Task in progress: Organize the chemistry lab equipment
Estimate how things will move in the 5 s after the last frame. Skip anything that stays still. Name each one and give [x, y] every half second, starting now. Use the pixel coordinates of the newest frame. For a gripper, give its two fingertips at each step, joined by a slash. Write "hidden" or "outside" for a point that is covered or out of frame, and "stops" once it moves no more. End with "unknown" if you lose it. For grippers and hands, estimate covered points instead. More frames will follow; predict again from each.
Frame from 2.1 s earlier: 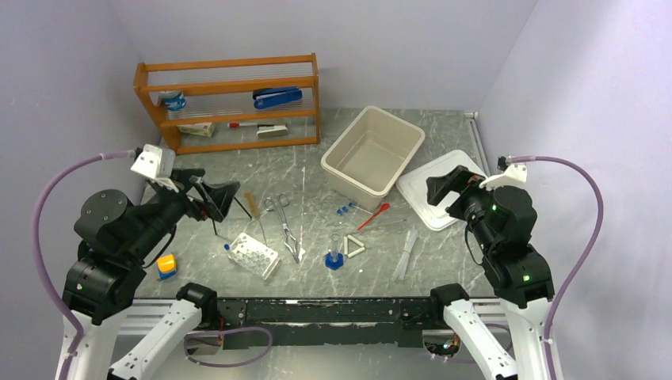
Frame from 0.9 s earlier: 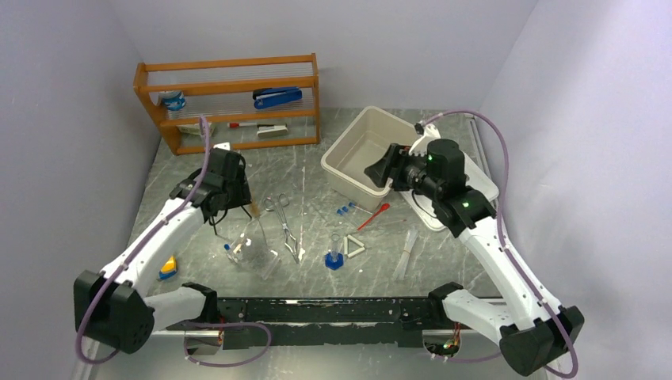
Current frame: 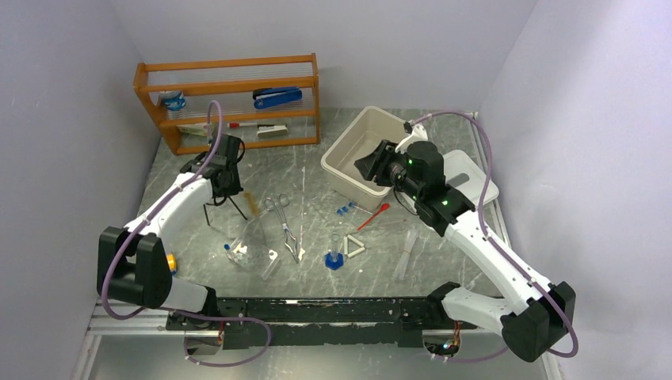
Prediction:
black wire tripod stand: [224, 202] [256, 185] [289, 167] [336, 157] [365, 154] [365, 161] [364, 165] [363, 165] [364, 160] [365, 149] [365, 149]
robot's left gripper: [229, 192]/[230, 192] [224, 171]/[225, 170] [275, 158]/[277, 158] [365, 130]/[366, 131] [377, 149]/[378, 149] [373, 162]/[374, 163] [369, 153]/[387, 157] [299, 121]/[328, 123] [271, 176]/[298, 179] [278, 180]/[304, 183] [280, 181]/[305, 184]
robot's right gripper: [356, 162]/[368, 164] [363, 153]/[374, 155] [400, 124]/[412, 131] [427, 140]/[438, 149] [426, 155]/[437, 165] [423, 162]/[433, 172] [422, 160]/[434, 170] [374, 152]/[394, 157] [365, 170]/[380, 171] [367, 162]/[376, 161] [363, 154]/[382, 152]

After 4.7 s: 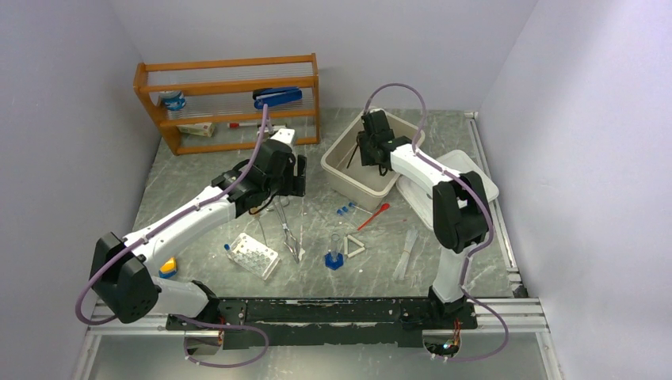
graduated cylinder with blue base: [334, 251] [334, 251] [334, 251] [334, 251] [334, 251] [342, 231] [344, 219] [342, 212] [344, 204] [346, 196] [358, 173]
robot's left gripper: [280, 180]/[305, 184] [281, 181]/[306, 185] [312, 204]/[330, 221] [330, 237]/[341, 261] [340, 242]/[344, 251] [344, 235]/[346, 241] [334, 190]/[338, 193] [338, 184]/[342, 186] [341, 185]/[344, 187] [334, 177]/[347, 182] [286, 153]/[313, 159]
robot's right gripper: [367, 159]/[378, 158] [365, 139]/[387, 139] [364, 176]/[385, 178] [363, 192]/[381, 197] [362, 187]/[379, 192] [361, 189]/[379, 192] [353, 190]/[368, 185] [339, 198]/[351, 189] [333, 202]/[342, 194] [335, 198]/[338, 195] [354, 169]/[358, 168]

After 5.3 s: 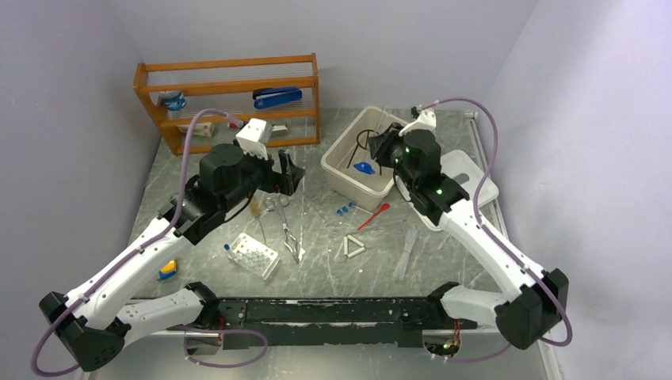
graduated cylinder with blue base: [372, 151] [379, 166] [384, 175] [388, 176] [388, 176] [388, 176] [388, 176] [388, 176] [388, 176] [388, 176] hidden
metal crucible tongs: [285, 225] [285, 225] [285, 225] [285, 225] [285, 225] [285, 225] [285, 225] [283, 225] [281, 225] [287, 210] [297, 193]
robot's left gripper: [275, 161]/[303, 170] [277, 179]/[304, 189] [278, 183]/[304, 193] [275, 182]/[301, 192] [274, 182]/[301, 192] [268, 188]/[293, 192] [271, 218]/[291, 217] [276, 221]/[290, 219] [284, 216]/[285, 216] [286, 199]/[287, 199] [297, 180]/[298, 180]
robot's right gripper: [370, 140]/[376, 141] [377, 160]/[383, 163] [375, 162]/[380, 165] [376, 169]/[386, 175] [380, 148]/[394, 158] [379, 162]/[398, 169] [361, 176]/[378, 180] [359, 179]/[375, 182] [355, 181]/[370, 183] [336, 192]/[350, 191] [303, 201]/[317, 197]

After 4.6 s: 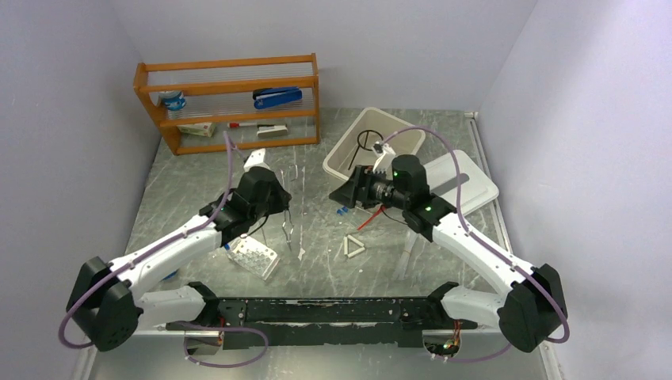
metal crucible tongs: [288, 208] [299, 190] [301, 186] [301, 184] [348, 167] [389, 154] [390, 160] [391, 165] stops
robot's left gripper: [287, 196]/[288, 196] [299, 177]/[300, 177] [299, 173]/[300, 173] [289, 173]/[308, 168] [270, 159]/[295, 161] [277, 172]/[302, 176] [279, 176]/[304, 181] [281, 177]/[305, 182] [281, 178]/[305, 182] [281, 178]/[305, 182] [253, 172]/[283, 171]
robot's right gripper: [330, 195]/[345, 194] [302, 200]/[316, 195] [291, 189]/[299, 188] [298, 189]/[298, 189] [354, 147]/[354, 147] [385, 155]/[386, 155] [387, 162]/[388, 162] [390, 164]/[390, 165] [388, 162]/[391, 164] [385, 153]/[392, 157] [330, 168]/[349, 166]

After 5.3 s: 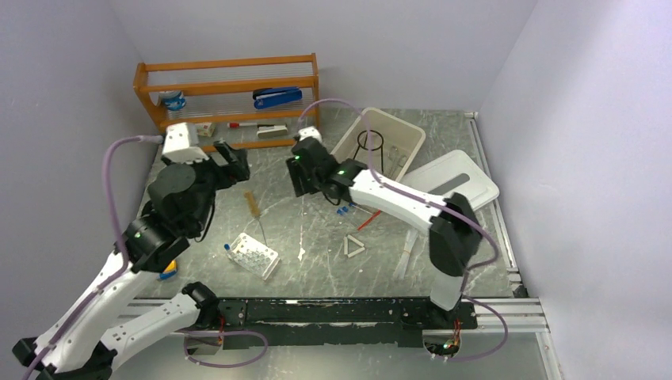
thin metal spatula: hidden hidden hidden hidden [302, 164] [358, 154] [382, 162] [383, 172] stops
robot's left gripper: [213, 155]/[245, 148] [204, 165]/[235, 156] [211, 165]/[242, 157] [210, 165]/[242, 157] [206, 160]/[238, 153] [233, 161]/[264, 160] [246, 171]/[276, 171] [249, 172]/[278, 173] [250, 175]/[279, 176] [251, 189]/[280, 189] [224, 163]/[256, 158]
robot's right gripper: [297, 186]/[316, 179] [292, 200]/[303, 193] [300, 199]/[308, 194] [298, 195]/[299, 194] [296, 170]/[298, 169] [365, 126]/[367, 127] [395, 143]/[396, 144] [391, 160]/[392, 161] [387, 169]/[390, 170] [386, 164]/[394, 168] [336, 141]/[355, 144]

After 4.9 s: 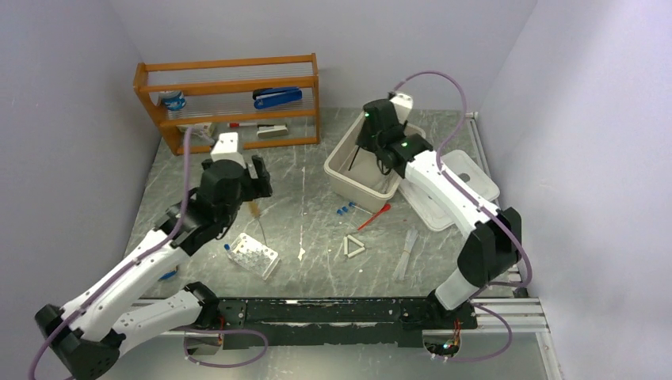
tan test tube brush: [255, 214] [255, 214] [255, 214] [255, 214] [255, 214] [282, 163] hidden hidden hidden hidden [395, 172]
robot's left gripper: [237, 176]/[267, 174] [194, 145]/[226, 138] [193, 145]/[226, 138] [194, 145]/[225, 138] [196, 146]/[227, 139] [213, 148]/[245, 143] [255, 152]/[284, 154] [270, 164]/[296, 167] [275, 164]/[301, 167] [281, 165]/[306, 170] [291, 172]/[315, 179]
robot's right gripper: [363, 136]/[380, 142] [267, 196]/[285, 192] [253, 219]/[266, 215] [261, 222]/[266, 220] [263, 218]/[263, 218] [278, 183]/[278, 183] [364, 145]/[364, 145] [388, 153]/[388, 153] [391, 166]/[391, 166] [386, 160]/[395, 163] [398, 163]/[414, 171]

